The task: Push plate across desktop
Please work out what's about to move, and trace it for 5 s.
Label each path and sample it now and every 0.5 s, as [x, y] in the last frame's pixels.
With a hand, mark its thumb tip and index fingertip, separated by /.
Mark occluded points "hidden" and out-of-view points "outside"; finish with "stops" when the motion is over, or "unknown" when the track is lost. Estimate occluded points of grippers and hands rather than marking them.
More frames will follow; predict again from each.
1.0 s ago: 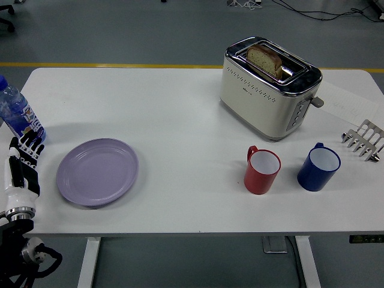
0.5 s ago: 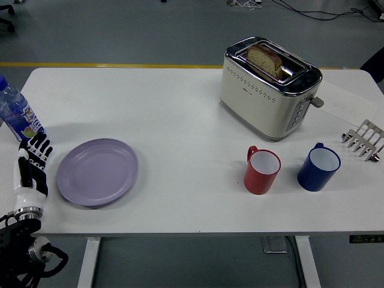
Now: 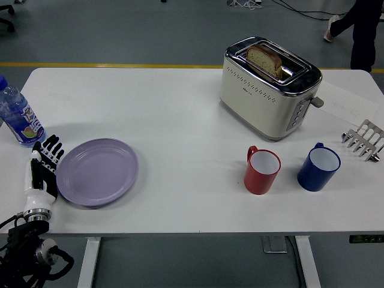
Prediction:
purple plate: [97, 172] [104, 169] [112, 167] [128, 166] [142, 167] [157, 171] [179, 179] [197, 187] stops
black and white robot hand: [38, 143]/[54, 136] [49, 139]/[65, 133] [58, 139]/[74, 132] [78, 137]/[95, 132] [91, 135]/[109, 130] [109, 138]/[126, 134] [134, 143]/[151, 139] [151, 142]/[169, 139] [130, 132]/[147, 127] [71, 120]/[89, 113] [16, 124]/[31, 117]

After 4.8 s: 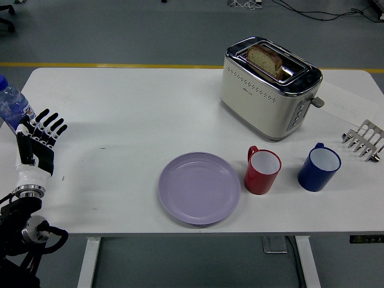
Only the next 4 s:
black and white robot hand: [26, 117]/[47, 110] [0, 134]/[5, 126] [0, 142]/[16, 133] [0, 143]/[20, 135] stops

